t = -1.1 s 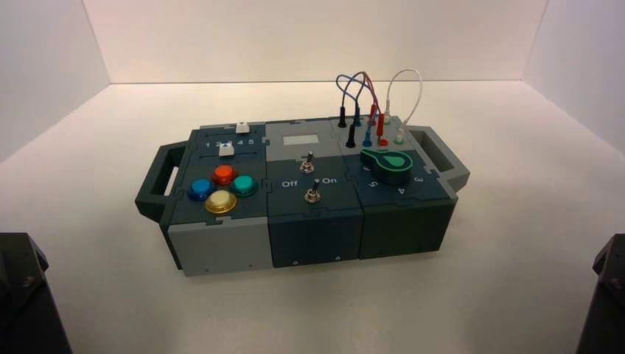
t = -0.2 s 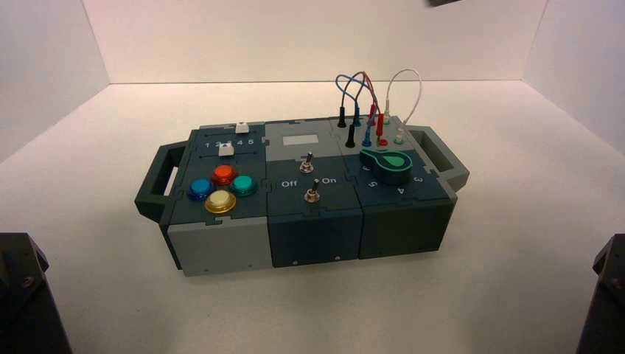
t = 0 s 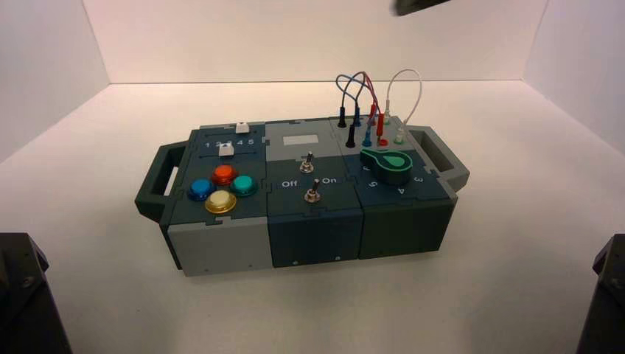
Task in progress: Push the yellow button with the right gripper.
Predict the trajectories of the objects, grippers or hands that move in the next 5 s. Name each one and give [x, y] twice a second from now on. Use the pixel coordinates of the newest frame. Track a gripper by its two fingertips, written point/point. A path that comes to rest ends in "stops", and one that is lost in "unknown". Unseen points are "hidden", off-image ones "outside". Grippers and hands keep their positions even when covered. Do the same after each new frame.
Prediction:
robot's left gripper: outside outside [92, 39]/[92, 39] [82, 60]/[82, 60] [72, 66]/[72, 66] [71, 71]/[71, 71] [70, 82]/[70, 82] [69, 82]/[69, 82] [67, 83]/[67, 83] [61, 83]/[61, 83] [59, 85]/[59, 85]
robot's right gripper: [405, 7]/[405, 7] [298, 66]/[298, 66] [242, 135]/[242, 135] [232, 183]/[232, 183] [223, 197]/[223, 197] [225, 212]/[226, 212] [220, 201]/[220, 201] [217, 207]/[217, 207] [221, 199]/[221, 199] [220, 171]/[220, 171] [218, 207]/[219, 207]

